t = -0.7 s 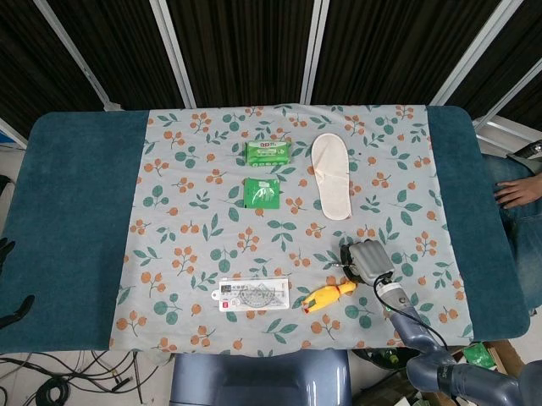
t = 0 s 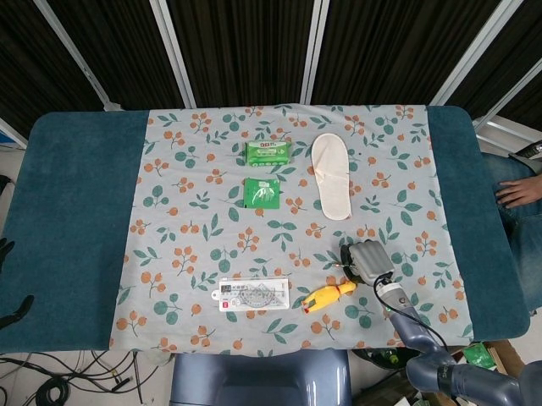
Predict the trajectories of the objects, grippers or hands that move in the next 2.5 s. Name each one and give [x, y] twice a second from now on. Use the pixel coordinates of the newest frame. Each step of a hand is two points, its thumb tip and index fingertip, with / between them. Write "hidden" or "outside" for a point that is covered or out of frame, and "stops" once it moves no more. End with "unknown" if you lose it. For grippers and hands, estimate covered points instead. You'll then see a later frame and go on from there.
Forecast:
small metal tool: [348, 266] [348, 265] [349, 252] [337, 234] [292, 230] [278, 235]
right robot hand: [346, 268]/[345, 257] [346, 267]/[345, 256] [347, 256]/[345, 245] [334, 239]/[332, 229] [292, 236]/[288, 225] [278, 241]/[273, 230]

